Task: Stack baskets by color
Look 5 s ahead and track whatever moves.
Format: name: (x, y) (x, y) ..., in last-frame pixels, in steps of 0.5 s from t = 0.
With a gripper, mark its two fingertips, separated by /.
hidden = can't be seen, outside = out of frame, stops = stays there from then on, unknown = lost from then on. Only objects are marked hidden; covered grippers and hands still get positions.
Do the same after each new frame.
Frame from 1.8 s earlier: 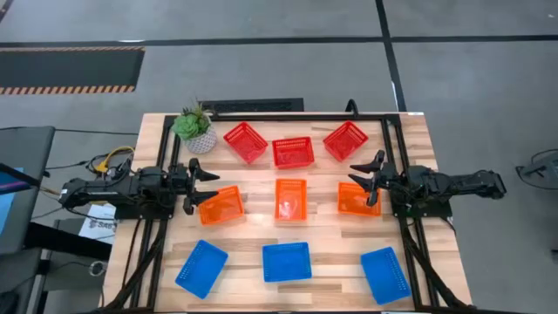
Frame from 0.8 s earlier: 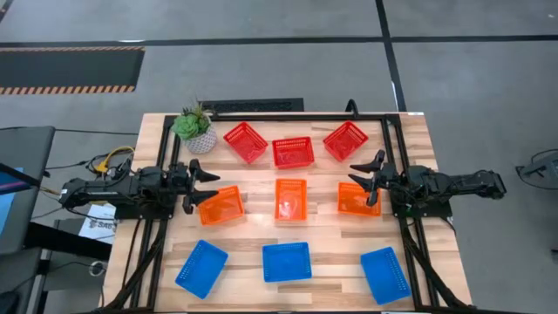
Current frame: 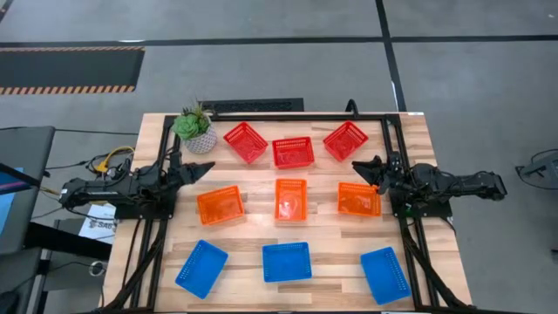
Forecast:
red plastic basket: (293, 153) (293, 153) (293, 153) (293, 153) (293, 153) (293, 153) (293, 153) (291, 148) (286, 137) (280, 126) (269, 124)
robot's left gripper: (215, 163)/(215, 163) (186, 132)/(174, 131) (195, 134)/(207, 137) (213, 132)/(226, 135) (207, 122)/(218, 126) (196, 114)/(208, 117) (195, 115)/(207, 118) (194, 115)/(206, 119) (194, 115)/(206, 119) (193, 116)/(205, 120) (188, 106)/(201, 108)
robot's right gripper: (353, 166)/(352, 162) (382, 140)/(379, 135) (365, 131)/(374, 129) (356, 155)/(368, 155) (319, 109)/(324, 107) (320, 166)/(322, 164) (308, 176)/(315, 174) (306, 154)/(319, 151) (306, 159)/(312, 157) (310, 141)/(310, 141) (261, 129)/(261, 129)

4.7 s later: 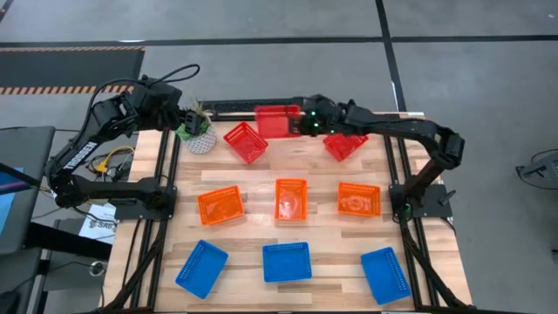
red plastic basket: (278, 121) (264, 125) (252, 128) (253, 127) (250, 123) (243, 128) (243, 134) (245, 137) stops
robot's left gripper: (191, 114)/(204, 118) (188, 100)/(200, 102) (186, 97)/(198, 99) (186, 97)/(198, 99) (186, 97)/(198, 99) (185, 97)/(198, 99) (184, 97)/(196, 99) (184, 96)/(196, 98) (184, 98)/(197, 103) (187, 108)/(199, 114) (187, 109)/(199, 115)
robot's right gripper: (294, 128)/(294, 128) (258, 142)/(258, 143) (262, 147)/(262, 147) (263, 147)/(263, 148) (259, 139)/(260, 140) (249, 148)/(250, 148) (254, 148)/(256, 150) (257, 146)/(260, 149) (251, 136)/(258, 139) (280, 128)/(289, 126) (329, 145)/(343, 136)

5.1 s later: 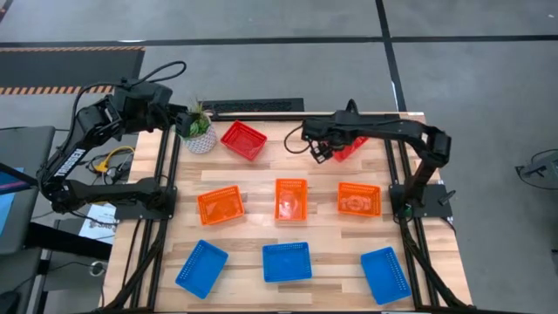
red plastic basket: (345, 141) (345, 139) (347, 138) (346, 137) (272, 120) (242, 126) (242, 134) (245, 138) stops
robot's right gripper: (331, 149)/(345, 140) (333, 156)/(344, 146) (333, 155)/(343, 146) (333, 151)/(333, 150) (277, 139)/(277, 139) (260, 142)/(259, 142) (260, 148)/(260, 147) (267, 150)/(263, 145) (254, 150)/(252, 138) (238, 154)/(240, 143) (243, 158)/(245, 148)

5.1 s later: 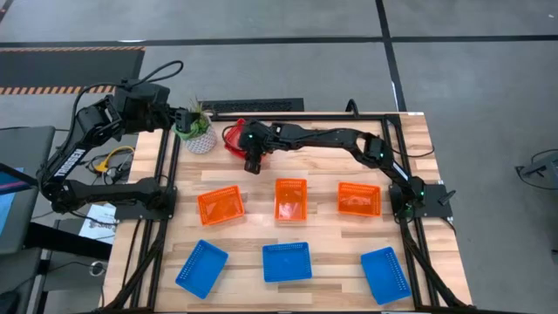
orange plastic basket: (290, 200) (290, 200) (290, 200) (290, 200) (290, 200) (290, 200) (290, 200) (290, 200) (290, 200) (293, 187) (296, 168)
robot's right gripper: (243, 157)/(245, 148) (246, 153)/(246, 153) (252, 152)/(252, 152) (257, 153)/(258, 151) (254, 137)/(259, 127) (280, 153)/(285, 145) (259, 157)/(263, 150) (290, 167)/(294, 159) (295, 185)/(298, 176) (298, 177)/(302, 169) (296, 146)/(300, 140)

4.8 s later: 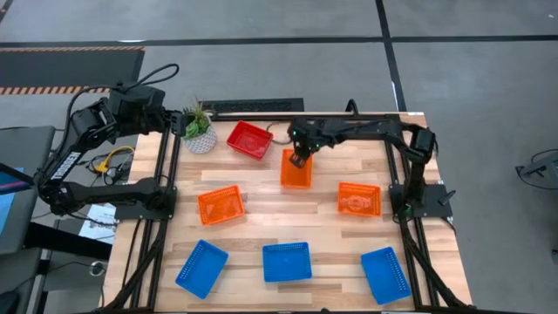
orange plastic basket: (221, 205) (221, 205) (221, 205) (221, 205) (221, 205) (223, 204) (221, 198) (245, 154) (294, 133) (304, 143) (297, 160)
robot's right gripper: (297, 153)/(302, 147) (283, 148)/(288, 141) (245, 168)/(248, 159) (220, 202)/(222, 191) (222, 195)/(223, 183) (233, 192)/(233, 180) (240, 188)/(240, 188) (260, 154)/(260, 154) (330, 129)/(330, 129) (314, 158)/(314, 158) (308, 179)/(309, 179)

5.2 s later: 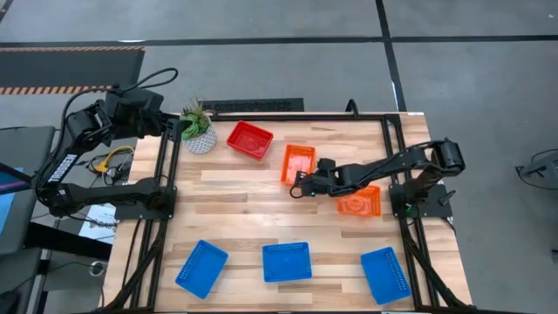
robot's right gripper: (307, 181)/(310, 181) (309, 166)/(320, 167) (347, 169)/(357, 166) (362, 185)/(370, 176) (359, 191)/(364, 180) (342, 185)/(349, 177) (354, 175)/(362, 168) (361, 184)/(367, 175) (361, 196)/(367, 187) (362, 198)/(366, 192) (355, 190)/(357, 186)

